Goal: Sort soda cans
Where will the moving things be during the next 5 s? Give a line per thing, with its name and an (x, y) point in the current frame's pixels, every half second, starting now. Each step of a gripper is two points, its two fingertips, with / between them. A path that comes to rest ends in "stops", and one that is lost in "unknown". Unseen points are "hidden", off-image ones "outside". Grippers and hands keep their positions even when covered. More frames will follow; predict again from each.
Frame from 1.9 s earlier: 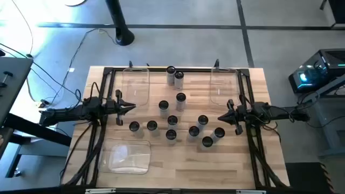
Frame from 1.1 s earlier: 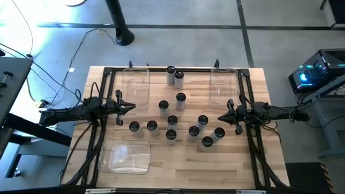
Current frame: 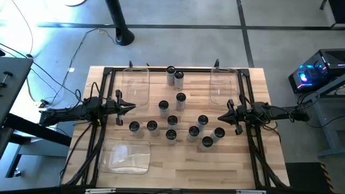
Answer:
robot's left gripper: (136, 106)/(136, 107) (136, 106)/(136, 107) (136, 106)/(136, 107) (132, 101)/(132, 102) (142, 86)/(142, 87) (146, 76)/(145, 76) (136, 73)/(136, 75) (129, 85)/(130, 90) (125, 98)/(128, 105) (127, 112)/(129, 117) (113, 132)/(114, 138)
robot's right gripper: (217, 119)/(217, 119) (217, 119)/(217, 119) (217, 119)/(217, 119) (217, 119)/(217, 119) (217, 119)/(217, 119) (218, 117)/(218, 117) (230, 91)/(230, 91) (206, 88)/(206, 88) (198, 89)/(201, 85) stops

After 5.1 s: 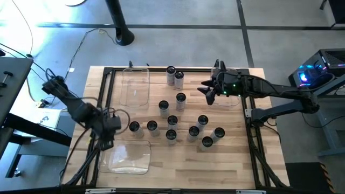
robot's left gripper: (113, 135)/(113, 141) (101, 139)/(105, 143) (100, 145)/(105, 148) (102, 145)/(106, 148) (113, 125)/(117, 126) (122, 108)/(125, 108) (126, 102)/(130, 103) (126, 97)/(130, 99) (128, 93)/(132, 95) (134, 85)/(138, 87) (135, 83)/(139, 85)
robot's right gripper: (197, 89)/(201, 84) (194, 92)/(198, 87) (190, 93)/(193, 88) (190, 92)/(193, 87) (186, 93)/(190, 88) (179, 91)/(182, 86) (180, 89)/(185, 82) (176, 86)/(182, 78) (178, 92)/(186, 84) (181, 97)/(189, 88) (177, 100)/(184, 92)

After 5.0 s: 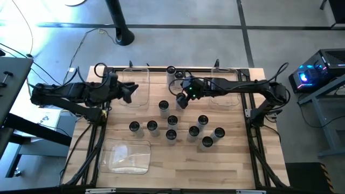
silver can with black top: (181, 102) (181, 102) hidden hidden hidden hidden hidden hidden (224, 147) stops
robot's left gripper: (135, 83)/(139, 85) (139, 85)/(142, 87) (139, 85)/(143, 88) (133, 79)/(137, 82) (130, 72)/(134, 74) (130, 69)/(134, 71) (129, 67)/(133, 69) (130, 66)/(134, 68) (130, 63)/(134, 66) stops
robot's right gripper: (177, 100)/(184, 92) (177, 101)/(184, 92) (177, 100)/(183, 94) (186, 93)/(191, 87) (197, 115)/(200, 107) (217, 148)/(220, 140) (223, 158)/(229, 150) (222, 145)/(228, 140) (220, 145)/(226, 139) (220, 148)/(228, 140) (224, 148)/(232, 139)

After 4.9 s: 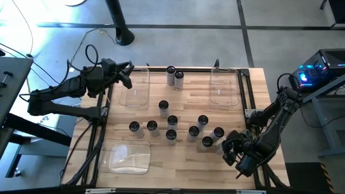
silver can with black top: (164, 109) (164, 109) (164, 109) (164, 109) (164, 109) (164, 109) (164, 109) (163, 109) (159, 109) (155, 108) (154, 117)
robot's left gripper: (129, 63)/(134, 66) (139, 71)/(143, 74) (152, 98)/(152, 108) (160, 99)/(159, 112) (166, 98)/(163, 111) (165, 97)/(163, 109) (165, 98)/(163, 110) (166, 100)/(165, 109) (160, 95)/(159, 103) (147, 89)/(147, 100) (150, 110)/(145, 121)
robot's right gripper: (223, 149)/(231, 140) (219, 135)/(228, 126) (212, 125)/(220, 116) (211, 125)/(219, 116) (211, 125)/(219, 116) (211, 125)/(219, 116) (211, 125)/(219, 116) (210, 124)/(219, 115) (210, 123)/(218, 114) (208, 116)/(217, 107) (204, 114)/(213, 107)

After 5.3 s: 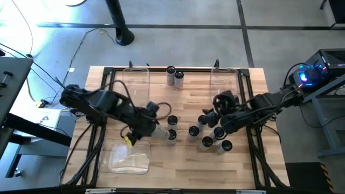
silver can with black top: (157, 130) hidden hidden hidden hidden hidden (164, 152) stops
robot's left gripper: (159, 125)/(152, 135) (161, 141)/(153, 149) (164, 142)/(158, 150) (166, 146)/(159, 155) (166, 145)/(158, 156) (162, 135)/(154, 147) (141, 122)/(138, 136) (124, 131)/(122, 144) (114, 134)/(113, 146) (111, 134)/(112, 146) (135, 146)/(131, 158)
robot's right gripper: (203, 110)/(213, 103) (207, 112)/(216, 104) (211, 116)/(220, 107) (212, 116)/(221, 107) (212, 116)/(221, 107) (212, 115)/(221, 107) (209, 112)/(219, 104) (209, 111)/(218, 103) (208, 114)/(217, 105) stops

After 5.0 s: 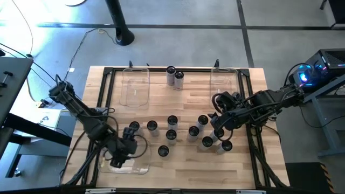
clear plastic container: (125, 156) (125, 156) (125, 156) (124, 156) (120, 159) (128, 149) (152, 112) (174, 79) (181, 87) (178, 93) (177, 96)
robot's left gripper: (135, 145)/(131, 158) (122, 164)/(118, 177) (123, 163)/(122, 176) (125, 174)/(124, 175) (116, 179)/(116, 179) (113, 183)/(113, 183) (151, 121)/(151, 121) (169, 98)/(169, 98) (177, 102)/(177, 102) (173, 107)/(173, 107) (174, 110)/(174, 110)

